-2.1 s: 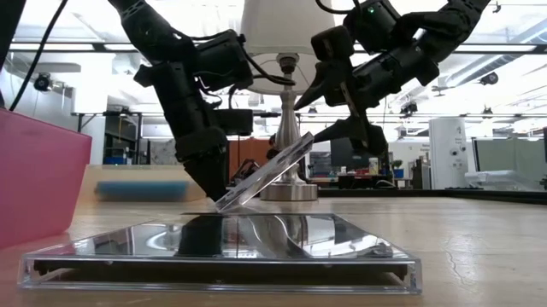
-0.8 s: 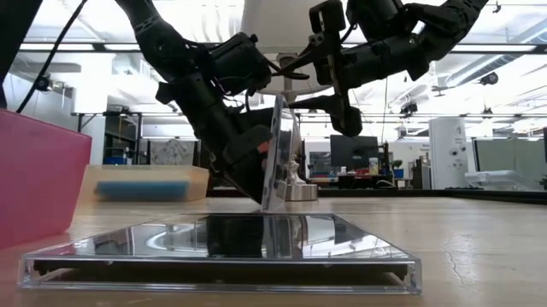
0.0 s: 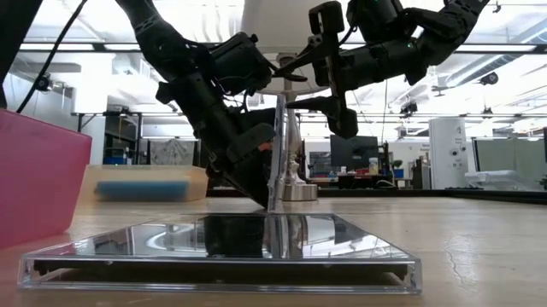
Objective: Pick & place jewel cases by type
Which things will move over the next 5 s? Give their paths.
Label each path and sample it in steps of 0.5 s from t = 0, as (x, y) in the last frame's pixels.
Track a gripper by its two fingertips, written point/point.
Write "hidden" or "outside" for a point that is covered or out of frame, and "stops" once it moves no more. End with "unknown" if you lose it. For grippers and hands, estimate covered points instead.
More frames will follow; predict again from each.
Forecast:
robot's left gripper: (270, 210)/(270, 210) (267, 211)/(267, 211) (265, 212)/(265, 212) (264, 209)/(264, 209) (263, 208)/(263, 208) (263, 208)/(263, 208) (263, 208)/(263, 208) (263, 208)/(263, 208) (260, 209)/(260, 209) (242, 210)/(242, 210) (212, 156)/(212, 156)
robot's right gripper: (275, 91)/(284, 120) (275, 91)/(284, 120) (271, 87)/(280, 116) (272, 80)/(280, 109) (272, 75)/(280, 106) (272, 74)/(279, 104) (272, 72)/(279, 103) (275, 70)/(282, 100) (280, 64)/(286, 94) (309, 65)/(317, 93) (307, 61)/(318, 86)

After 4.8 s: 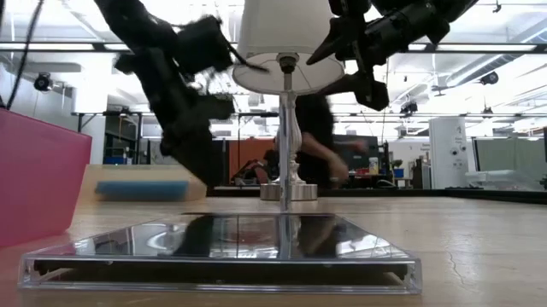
robot's left gripper: (213, 190)/(213, 190) (204, 114)/(204, 114) (190, 95)/(190, 95) (186, 98)/(186, 98) (182, 95)/(182, 95) stops
robot's right gripper: (308, 65)/(317, 92) (323, 62)/(338, 81) (315, 50)/(332, 69) (289, 62)/(308, 78) (280, 80)/(300, 92) (282, 81)/(303, 92) (272, 76)/(293, 90) (273, 91)/(295, 103) (272, 106)/(294, 117) (275, 115)/(293, 123) (283, 119)/(286, 120)

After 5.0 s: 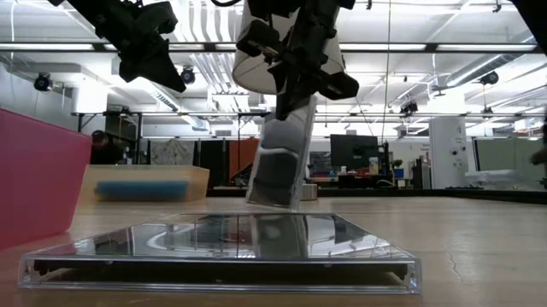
slim clear jewel case: (282, 153) (260, 76) (245, 24) hidden hidden hidden (47, 32) (47, 31) (46, 30) hidden hidden
robot's left gripper: (184, 91)/(184, 91) (184, 91)/(184, 91) (177, 65)/(177, 65) outside outside outside outside outside outside outside outside
robot's right gripper: (283, 119)/(286, 120) (269, 71)/(271, 73) outside outside outside outside outside outside outside outside outside

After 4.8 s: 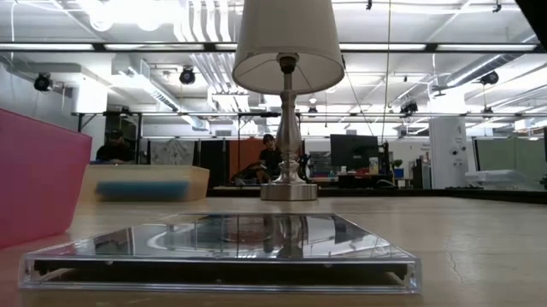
slim clear jewel case: hidden hidden (250, 4) (233, 3) hidden hidden hidden hidden hidden hidden hidden

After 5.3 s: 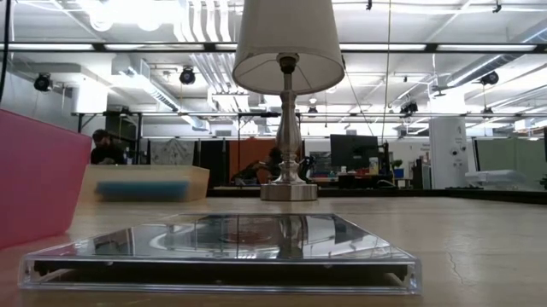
slim clear jewel case: hidden hidden (3, 75) (3, 97) hidden hidden hidden hidden hidden hidden hidden

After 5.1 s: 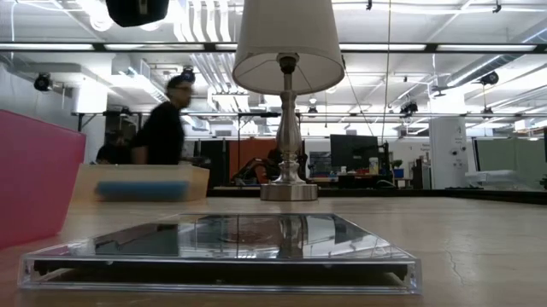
clear jewel case with black tray: (224, 252) (224, 252) (224, 252) (224, 252) (229, 250) (265, 234) (279, 216) (277, 213) stops
robot's left gripper: outside (219, 18)/(219, 18) (226, 98)/(226, 98) (244, 171)/(244, 171) (238, 219)/(238, 219) (261, 224)/(261, 224) (270, 214)/(270, 214) (278, 131)/(278, 131) (194, 125)/(194, 125) (170, 177)/(170, 177) (176, 179)/(176, 179)
robot's right gripper: outside outside (393, 23)/(393, 23) (385, 24)/(385, 24) (381, 22)/(381, 22) (376, 23)/(376, 24) (374, 28)/(374, 28) (378, 26)/(378, 26) (388, 50)/(388, 50) (398, 96)/(398, 96) (392, 132)/(399, 137)

